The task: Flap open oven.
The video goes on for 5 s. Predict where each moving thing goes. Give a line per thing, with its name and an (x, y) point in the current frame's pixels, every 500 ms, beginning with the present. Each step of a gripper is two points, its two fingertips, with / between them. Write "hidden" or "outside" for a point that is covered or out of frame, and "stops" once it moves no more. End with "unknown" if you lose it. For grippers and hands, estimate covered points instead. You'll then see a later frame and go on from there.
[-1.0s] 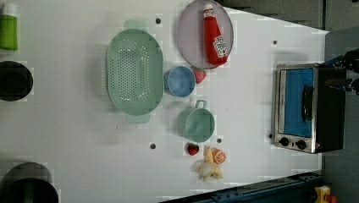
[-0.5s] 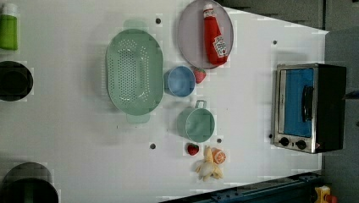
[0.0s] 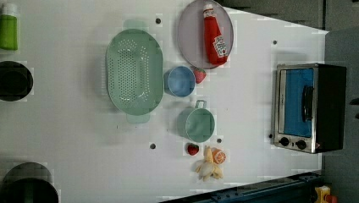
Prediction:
blue oven door with black handle: (298, 103) (298, 103) (298, 103) (298, 103) (298, 103) (298, 103) (298, 103) (297, 103) (294, 102) (287, 102) (271, 101)
robot gripper: (350, 103)/(352, 101) (340, 114)/(339, 111) (333, 118)/(330, 115) (329, 114)/(325, 112) (324, 111)/(321, 109) (319, 109)/(315, 108) (313, 107)/(310, 106) (308, 106)/(305, 105) (299, 104)/(297, 103) (281, 101)/(280, 100) (258, 102)/(259, 101)

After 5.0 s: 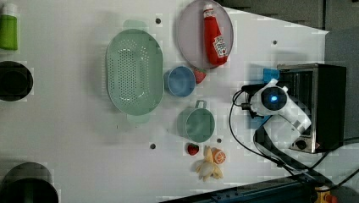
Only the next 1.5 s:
robot gripper: (256, 103)/(257, 101) (254, 103)/(256, 101) (249, 101)/(253, 97) (286, 94)/(284, 87)

